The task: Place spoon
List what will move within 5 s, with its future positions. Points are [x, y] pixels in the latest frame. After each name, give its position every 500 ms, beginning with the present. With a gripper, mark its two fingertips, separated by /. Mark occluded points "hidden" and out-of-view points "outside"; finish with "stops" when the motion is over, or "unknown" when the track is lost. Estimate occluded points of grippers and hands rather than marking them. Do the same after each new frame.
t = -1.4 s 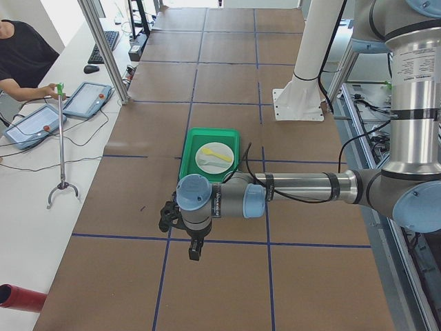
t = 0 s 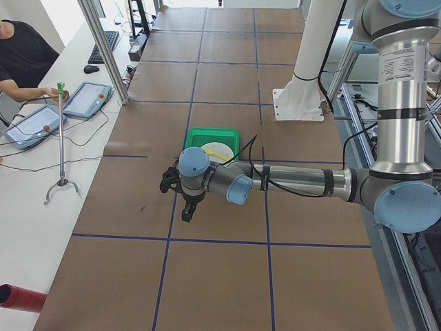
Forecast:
yellow plastic spoon: [216, 154] hidden hidden hidden [216, 154] [217, 147] [218, 140] stops
robot's left gripper: [190, 218]/[199, 197] [196, 174]/[204, 157] [204, 158]/[211, 145] [210, 158]/[217, 147] [212, 159]/[217, 151] [214, 157]/[216, 154] [217, 147]/[218, 145] [215, 136]/[216, 134] [217, 140]/[217, 138] [217, 140]/[218, 138] [214, 140]/[216, 131]

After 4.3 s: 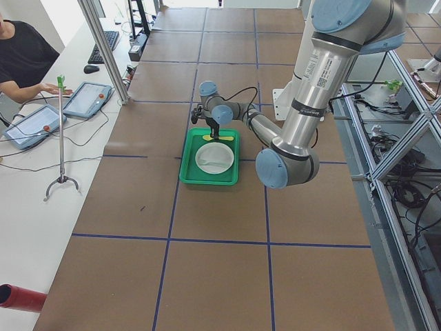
robot's left gripper: [217, 140]/[217, 138] [217, 140]/[218, 136] [203, 133]/[205, 124] [175, 144]/[179, 133] [162, 197]/[169, 182] [164, 251]/[171, 230] [179, 250]/[185, 224] [185, 241]/[192, 215] [193, 245]/[200, 220] [193, 248]/[200, 223] [195, 249]/[201, 224]

